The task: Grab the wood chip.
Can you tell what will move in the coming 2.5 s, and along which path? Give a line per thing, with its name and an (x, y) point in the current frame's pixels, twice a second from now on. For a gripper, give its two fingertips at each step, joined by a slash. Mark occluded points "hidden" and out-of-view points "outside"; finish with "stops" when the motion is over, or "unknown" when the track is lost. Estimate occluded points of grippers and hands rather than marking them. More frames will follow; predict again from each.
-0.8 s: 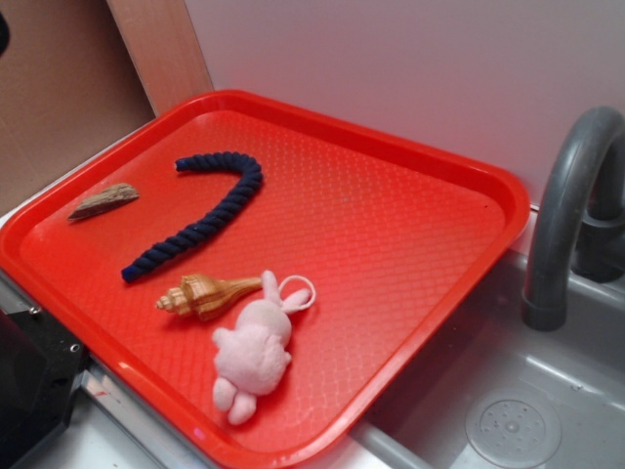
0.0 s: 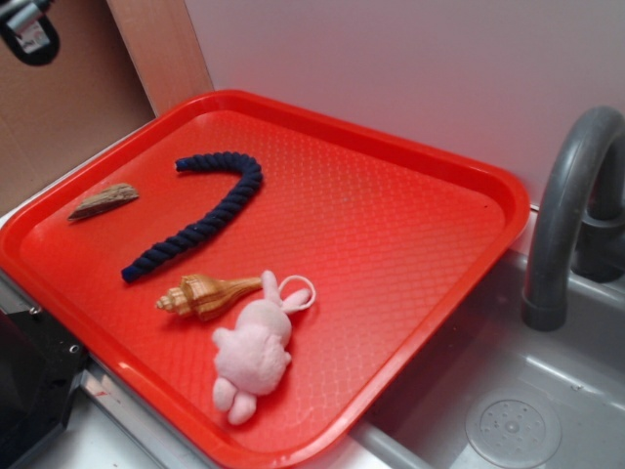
robot's right gripper: (4, 0)/(31, 22) (50, 60)/(70, 88) (89, 136)/(104, 170) (102, 159)/(114, 194) (105, 166)/(113, 189) (106, 171)/(116, 192)

